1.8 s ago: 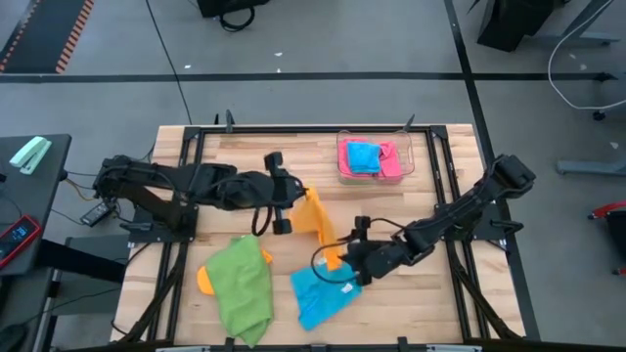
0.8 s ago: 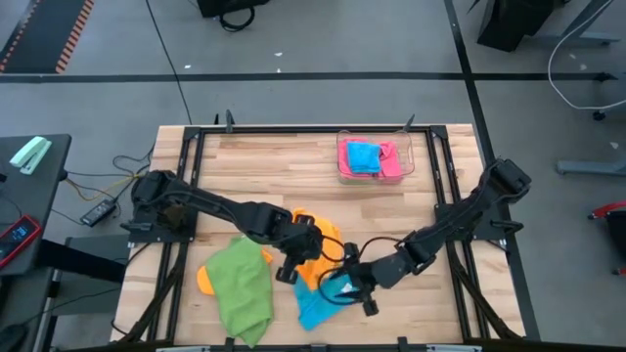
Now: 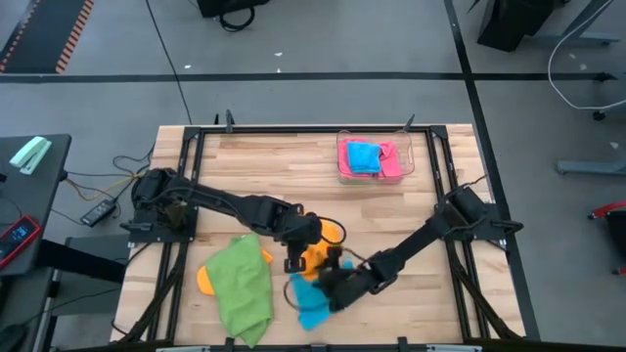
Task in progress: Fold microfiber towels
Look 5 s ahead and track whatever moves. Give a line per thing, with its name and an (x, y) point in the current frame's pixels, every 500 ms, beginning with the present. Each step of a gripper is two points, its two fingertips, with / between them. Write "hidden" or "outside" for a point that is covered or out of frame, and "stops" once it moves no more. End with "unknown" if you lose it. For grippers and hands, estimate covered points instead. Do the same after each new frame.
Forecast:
orange microfiber towel: (318, 244) (325, 233) (327, 228) stops
robot's left gripper: (307, 245)/(307, 246) (294, 257)/(294, 257) (303, 256)/(303, 261) (310, 245)/(304, 253) (312, 247)/(305, 246) (318, 251)/(312, 249) (328, 251)/(328, 251) (353, 211)/(353, 211) (335, 189)/(335, 190) (322, 191)/(322, 191) (316, 190)/(316, 190)
robot's right gripper: (314, 284)/(314, 269) (343, 231)/(346, 218) (357, 235)/(360, 221) (356, 243)/(360, 229) (356, 243)/(359, 229) (354, 244)/(358, 230) (357, 253)/(359, 238) (355, 257)/(357, 242) (351, 249)/(355, 235) (337, 245)/(343, 231) (334, 247)/(342, 235)

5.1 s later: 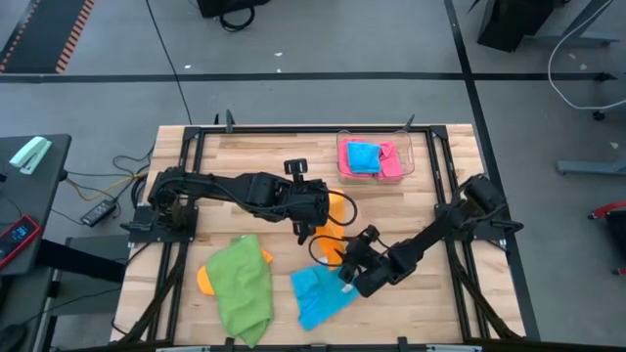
orange microfiber towel: (330, 225) (324, 219) (325, 221) (326, 224) (338, 240) (350, 255) (358, 290) (348, 272) (343, 249) (343, 239) (341, 239)
robot's left gripper: (315, 189)/(316, 191) (300, 184)/(300, 186) (293, 185)/(293, 186) (293, 185)/(293, 186) (301, 178)/(301, 179) (303, 192)/(303, 192) (301, 255)/(300, 256) (305, 221)/(306, 222) (303, 193)/(303, 194) (296, 188)/(296, 188) (297, 187)/(297, 189)
robot's right gripper: (335, 249)/(343, 237) (340, 250)/(347, 239) (340, 250)/(343, 245) (365, 234)/(365, 234) (392, 218)/(392, 218) (405, 205)/(405, 204) (415, 270)/(415, 270) (395, 233)/(395, 232) (386, 212)/(387, 211) (383, 203)/(386, 194) (346, 238)/(347, 226)

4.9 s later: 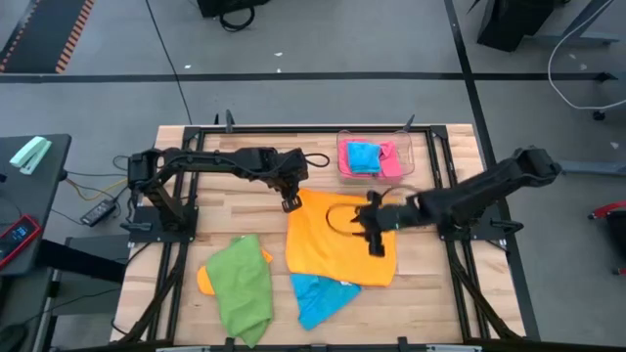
orange microfiber towel: (341, 239) (341, 239) (346, 239) (350, 240) (353, 242) (356, 243) (358, 243) stops
robot's left gripper: (297, 187)/(298, 190) (298, 193)/(298, 194) (324, 191)/(325, 193) (346, 193)/(346, 194) (365, 201)/(365, 201) (382, 202)/(382, 203) (383, 202)/(383, 203) (385, 198)/(386, 199) (384, 200)/(390, 213) (326, 222)/(328, 232) (309, 230)/(307, 240)
robot's right gripper: (351, 233)/(351, 221) (325, 265)/(324, 253) (349, 263)/(351, 250) (370, 256)/(372, 243) (375, 252)/(377, 239) (386, 248)/(387, 234) (389, 252)/(389, 238) (389, 253)/(389, 239) (390, 253)/(390, 239) (392, 258)/(392, 244) (390, 258)/(390, 244)

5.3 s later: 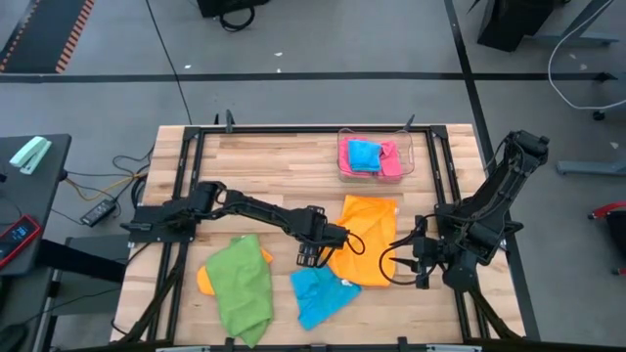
robot's left gripper: (315, 232)/(313, 245) (318, 233)/(317, 240) (327, 245)/(327, 245) (346, 254)/(346, 255) (371, 251)/(371, 252) (377, 251)/(377, 253) (390, 263)/(390, 264) (389, 278)/(388, 290) (372, 277)/(367, 293) (357, 270)/(347, 280) (356, 272)/(347, 279)
robot's right gripper: (390, 258)/(390, 244) (389, 258)/(390, 244) (389, 259)/(389, 246) (377, 267)/(378, 255) (392, 276)/(391, 264) (399, 271)/(397, 257) (402, 264)/(400, 251) (401, 260)/(399, 247) stops

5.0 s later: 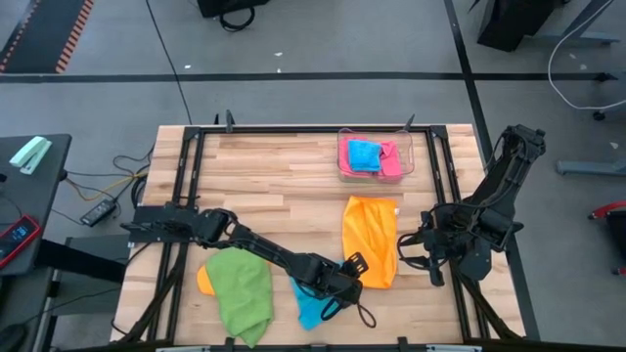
orange microfiber towel: (370, 242) (370, 242) (365, 245) (361, 244) (359, 242) (357, 243) (350, 246) stops
robot's left gripper: (356, 272)/(347, 279) (353, 275)/(350, 277) (343, 278)/(343, 278) (334, 273)/(333, 273) (326, 265)/(325, 266) (325, 267)/(324, 268) (322, 274)/(321, 275) (322, 273)/(321, 274) (323, 271)/(318, 279) (338, 245)/(334, 258) (340, 241)/(337, 249)
robot's right gripper: (400, 259)/(399, 245) (399, 258)/(398, 244) (381, 271)/(381, 259) (367, 285)/(367, 273) (382, 293)/(382, 281) (365, 258)/(367, 246) (363, 229)/(368, 219) (383, 235)/(386, 227) (374, 225)/(377, 216) (376, 226)/(379, 217) (379, 229)/(382, 220)

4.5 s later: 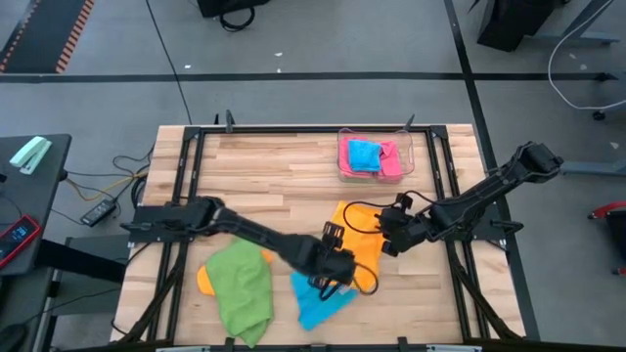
robot's left gripper: (338, 245)/(334, 258) (340, 241)/(337, 249) (331, 249)/(329, 255) (330, 250)/(328, 255) (327, 250)/(325, 254) (326, 250)/(325, 254) stops
robot's right gripper: (376, 226)/(379, 217) (379, 229)/(382, 220) (369, 228)/(370, 219) (384, 224)/(387, 216) (386, 224)/(389, 218) (384, 226)/(387, 221) (382, 223)/(383, 221) (384, 219)/(384, 219) (396, 216)/(396, 216) (396, 216)/(396, 215) (397, 216)/(399, 212)

